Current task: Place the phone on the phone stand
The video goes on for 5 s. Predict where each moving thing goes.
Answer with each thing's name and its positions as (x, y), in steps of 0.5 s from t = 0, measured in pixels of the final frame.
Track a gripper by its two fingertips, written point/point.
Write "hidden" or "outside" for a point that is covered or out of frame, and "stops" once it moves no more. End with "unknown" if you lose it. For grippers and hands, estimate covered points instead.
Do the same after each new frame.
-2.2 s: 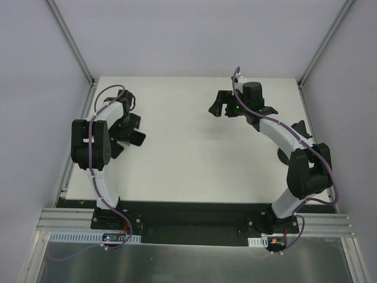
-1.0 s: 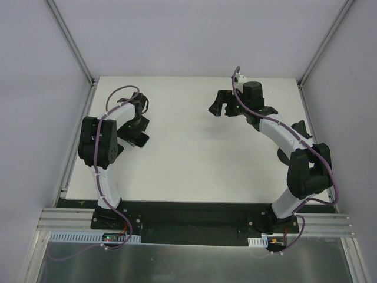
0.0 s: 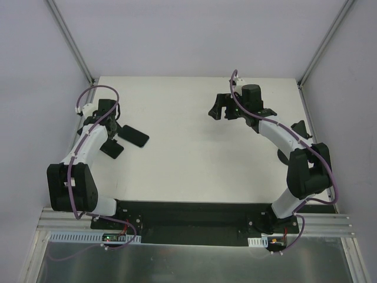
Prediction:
black folding phone stand: (110, 144) (110, 144) (109, 145) (145, 136) (194, 141) (200, 140) (200, 140) (200, 140) (200, 139) (215, 131) (249, 116)
robot's left gripper: (94, 145)/(111, 132) (92, 144)/(108, 130) (95, 142)/(106, 133) (129, 124)/(144, 122) (192, 127)/(203, 135) (192, 122)/(206, 137) (178, 108)/(194, 124) (173, 113)/(190, 130) (173, 114)/(190, 130) stops
robot's right gripper: (210, 113)/(225, 111) (210, 112)/(225, 110) (210, 111)/(225, 109) (211, 111)/(225, 109) (215, 112)/(230, 110) (213, 120)/(229, 116) (206, 129)/(216, 123) (201, 129)/(205, 127) (204, 127)/(204, 127) (211, 124)/(211, 124) (262, 96)/(262, 96)

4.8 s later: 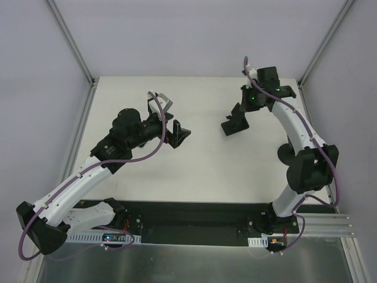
black folding phone stand: (236, 120) (270, 109) (283, 112) (283, 120) (283, 123) stops
robot's left gripper: (175, 116)/(191, 131) (178, 119)/(195, 135) (178, 118)/(195, 135) (178, 119)/(195, 135) (178, 119)/(195, 136) (178, 119)/(195, 136) (173, 117)/(192, 130) (138, 116)/(158, 111) (125, 137)/(138, 122) (127, 143)/(137, 128) (126, 143)/(135, 129)
robot's right gripper: (241, 109)/(241, 109) (289, 89)/(289, 89) (293, 99)/(293, 99) (292, 110)/(292, 110) (293, 112)/(293, 112) (292, 110)/(304, 111) (263, 87)/(283, 86) (208, 144)/(226, 139) (217, 160)/(234, 156) (222, 171)/(238, 166) (225, 170)/(241, 166)

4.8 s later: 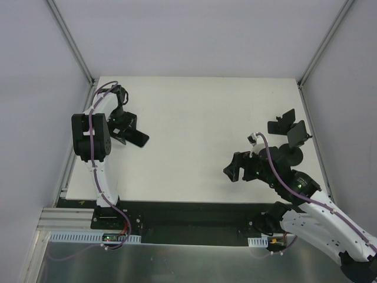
black phone: (134, 136) (134, 136) (134, 136) (134, 138) (136, 142) (148, 142) (172, 138) (180, 143) (188, 147) (199, 143) (239, 120)
robot's left gripper: (126, 143)/(135, 129) (126, 143)/(136, 129) (127, 145)/(135, 131) (130, 143)/(135, 132) (128, 150)/(135, 139) (142, 141)/(154, 133) (171, 134)/(183, 136) (184, 141)/(194, 149) (187, 143)/(197, 153) (185, 142)/(195, 152) (169, 128)/(187, 139)
robot's right gripper: (225, 170)/(241, 166) (225, 170)/(242, 166) (226, 170)/(242, 166) (227, 170)/(244, 167) (229, 168)/(248, 166) (223, 167)/(243, 165) (213, 140)/(229, 142) (199, 132)/(209, 133) (196, 140)/(201, 141) (195, 140)/(196, 140) (246, 114)/(247, 114)

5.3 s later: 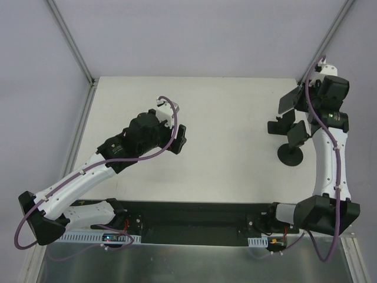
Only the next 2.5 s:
black phone: (292, 99) (292, 107) (289, 112) (288, 116) (287, 116) (291, 117)
robot's right gripper: (294, 98)/(296, 98) (297, 104)/(298, 104) (296, 108)/(297, 108) (293, 113)/(294, 113) (293, 112)/(294, 112) (294, 105)/(314, 108)

